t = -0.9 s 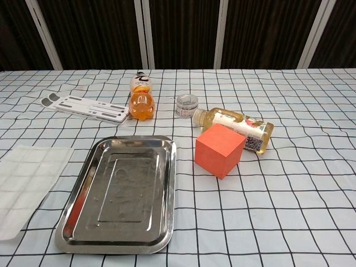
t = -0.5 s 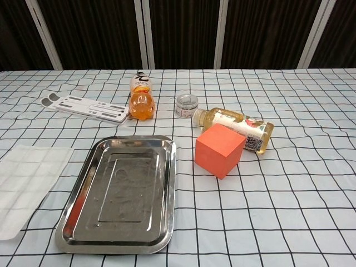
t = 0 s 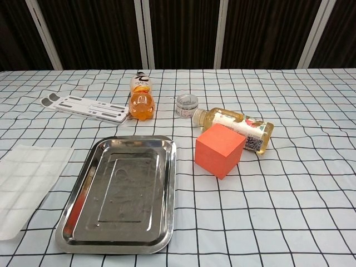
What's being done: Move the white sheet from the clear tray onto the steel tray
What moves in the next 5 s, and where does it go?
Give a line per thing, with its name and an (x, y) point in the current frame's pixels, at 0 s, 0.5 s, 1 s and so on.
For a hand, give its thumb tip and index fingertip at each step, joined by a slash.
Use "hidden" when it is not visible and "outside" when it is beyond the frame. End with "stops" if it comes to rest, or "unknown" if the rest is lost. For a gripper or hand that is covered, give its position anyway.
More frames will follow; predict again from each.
white paper sheet: (18, 186) (18, 186) (18, 186) (19, 185) (20, 182) (17, 139) (97, 131) (121, 164) (120, 180) (116, 187) (112, 190)
five-fingered robot hand: outside outside (0, 214)/(0, 192) (0, 212)/(0, 198) (0, 205)/(0, 201) (0, 102)/(0, 98) (75, 93)/(77, 89) (86, 147)/(89, 145) (87, 178)/(90, 177) (74, 197)/(102, 174) (58, 213)/(110, 165)

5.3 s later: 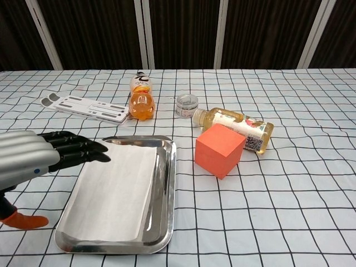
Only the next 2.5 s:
white paper sheet: (112, 190) (112, 190) (113, 190) (116, 190) (121, 190) (124, 191)
five-fingered robot hand: (48, 221)/(110, 160) (49, 209)/(101, 190) (59, 213)/(107, 198) (69, 215)/(114, 201) (74, 215)/(119, 197) (68, 207)/(120, 179)

